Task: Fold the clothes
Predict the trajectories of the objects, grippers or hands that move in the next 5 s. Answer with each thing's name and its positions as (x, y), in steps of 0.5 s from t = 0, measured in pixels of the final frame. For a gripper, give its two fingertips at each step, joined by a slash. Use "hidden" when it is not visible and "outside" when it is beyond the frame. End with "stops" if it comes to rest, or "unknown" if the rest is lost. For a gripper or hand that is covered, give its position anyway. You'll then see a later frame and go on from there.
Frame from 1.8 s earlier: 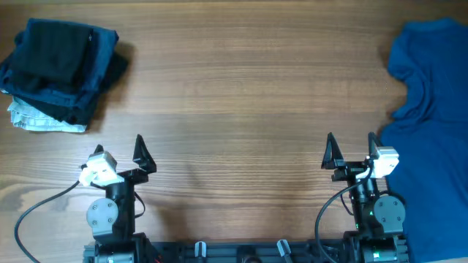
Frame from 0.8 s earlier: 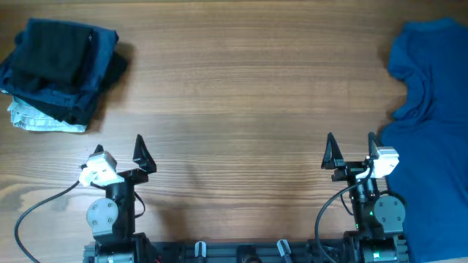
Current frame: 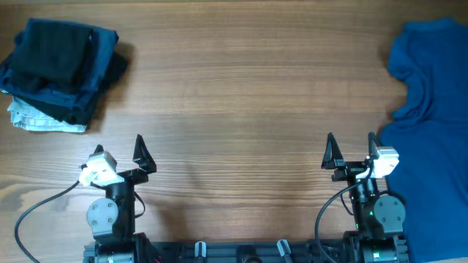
blue T-shirt: (433, 139) (433, 139) (433, 139) (433, 139) (433, 139) (433, 139) (433, 139) (414, 134) (361, 125) (323, 122) (323, 122)
robot's right gripper: (332, 134)/(369, 133) (332, 134)/(369, 133) (341, 128)/(379, 124) (339, 45)/(376, 48) (384, 70)/(413, 78) (387, 80)/(413, 87) (392, 103)/(407, 109) (343, 89)/(344, 89) (196, 114)/(198, 113) (179, 104)/(187, 99) (199, 109)/(200, 109)

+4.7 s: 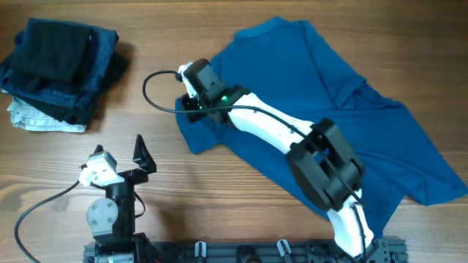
blue T-shirt: (322, 122) (323, 122) (322, 122) (313, 124) (303, 127) (299, 128) (299, 128) (299, 128) (299, 128) (300, 125) (302, 122)
robot's right gripper: (183, 105)/(187, 103) (211, 103)/(214, 102) (189, 111)/(199, 107) (159, 136)/(174, 125) (270, 78)/(293, 75) (351, 75)/(367, 82) (342, 73)/(354, 77) (339, 73)/(347, 76) (345, 78)/(345, 78) (369, 28)/(370, 28) (371, 21)/(372, 21)

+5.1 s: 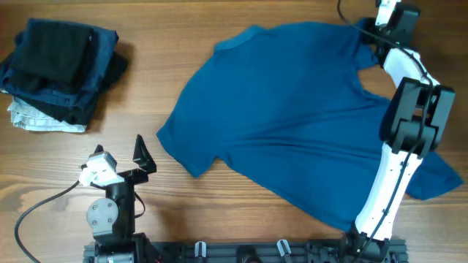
robot's left gripper: (101, 146)/(137, 136) (101, 146)/(137, 136) (101, 146)/(138, 136) (101, 146)/(137, 136) (101, 146)/(137, 136) (101, 146)/(138, 136) (102, 146)/(138, 136) (131, 135)/(160, 119) (142, 137)/(167, 128) (149, 134)/(170, 127) (157, 134)/(172, 131)
robot's right gripper: (366, 21)/(384, 20) (385, 38)/(388, 39) (362, 64)/(362, 64) (386, 60)/(387, 61) (366, 47)/(379, 53) (362, 53)/(393, 65) (366, 40)/(398, 51) stops

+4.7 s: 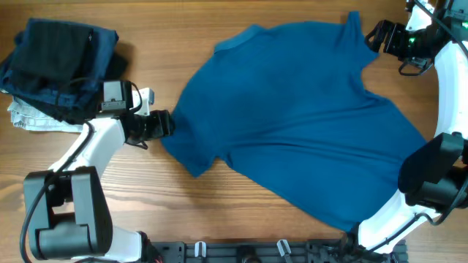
robot's left gripper: (152, 131)/(174, 126) (163, 134)/(166, 134) (177, 111)/(177, 111) (213, 126)/(220, 126) (188, 114)/(205, 112) (179, 129)/(203, 127) (195, 139)/(211, 137) (210, 154)/(223, 154) (206, 125)/(225, 126) (196, 117)/(215, 117) (195, 123)/(215, 123)

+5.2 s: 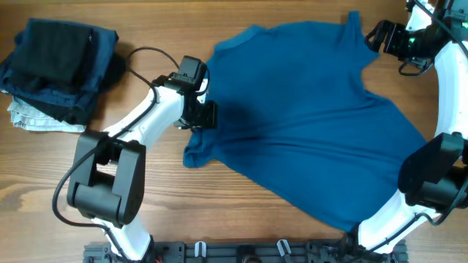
blue T-shirt: (306, 121) (306, 121) (306, 121) (306, 121) (306, 121) (306, 121) (306, 121) (305, 121) (303, 121) (298, 122) (286, 126)
robot's left gripper: (197, 123)/(216, 123) (215, 129)/(220, 129) (218, 135)/(229, 136) (210, 130)/(226, 132) (203, 122)/(225, 125) (200, 124)/(226, 127) (199, 129)/(226, 133) (209, 128)/(222, 131) (211, 131)/(211, 131) (137, 129)/(137, 129) (107, 173)/(134, 155)

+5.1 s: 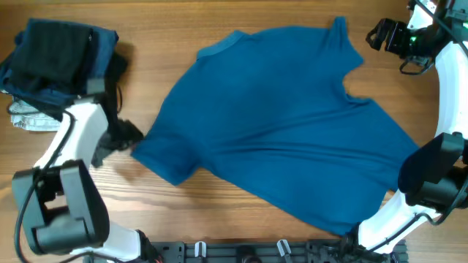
blue T-shirt: (285, 126) (285, 126) (280, 126) (267, 124) (260, 123) stops
robot's left gripper: (103, 166)/(132, 147) (197, 65)/(197, 65) (195, 75)/(195, 75) (147, 80)/(147, 80) (122, 40)/(155, 25) (124, 51)/(157, 35) stops
robot's right gripper: (368, 37)/(400, 48) (368, 37)/(400, 48) (368, 37)/(400, 48) (368, 37)/(400, 48) (368, 37)/(400, 48) (368, 37)/(400, 48) (368, 37)/(400, 48) (372, 26)/(391, 31) (298, 54)/(298, 54) (296, 35)/(297, 35) (344, 22)/(354, 24)

